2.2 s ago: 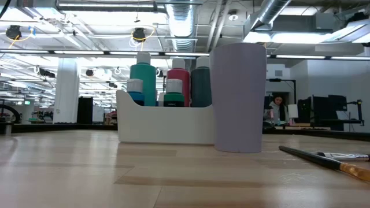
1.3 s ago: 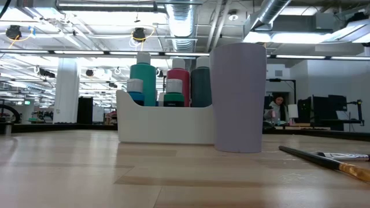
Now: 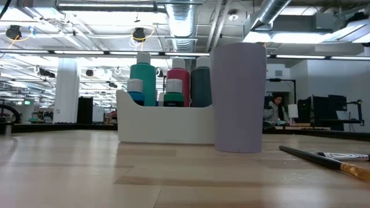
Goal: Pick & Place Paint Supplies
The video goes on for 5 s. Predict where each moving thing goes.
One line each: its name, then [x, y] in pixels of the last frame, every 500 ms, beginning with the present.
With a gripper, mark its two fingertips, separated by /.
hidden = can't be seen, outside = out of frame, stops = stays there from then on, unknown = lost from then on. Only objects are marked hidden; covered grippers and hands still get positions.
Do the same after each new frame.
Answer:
white bottle with red label: hidden hidden hidden hidden hidden hidden hidden hidden [212, 10] [210, 13] [214, 24]
robot's right gripper: outside outside outside outside outside outside outside outside outside/[211, 1] outside/[212, 8] [201, 14]/[216, 22]

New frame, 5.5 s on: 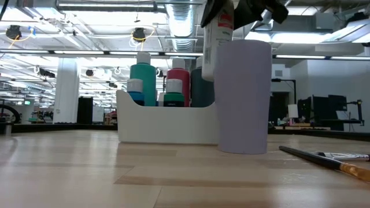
white bottle with red label: [219, 36] [213, 44] [212, 66] [212, 84] [212, 83] [212, 84] [211, 85] [211, 87] [211, 95] [212, 99] [212, 99]
robot's right gripper: [203, 25]/[217, 32] [198, 36]/[213, 43] [195, 49]/[211, 54] [194, 65]/[210, 70] [194, 66]/[210, 71] [194, 67]/[210, 71] [194, 68]/[210, 72] [193, 71]/[211, 75] [193, 78]/[214, 82] [191, 77]/[215, 82] [191, 64]/[216, 70]

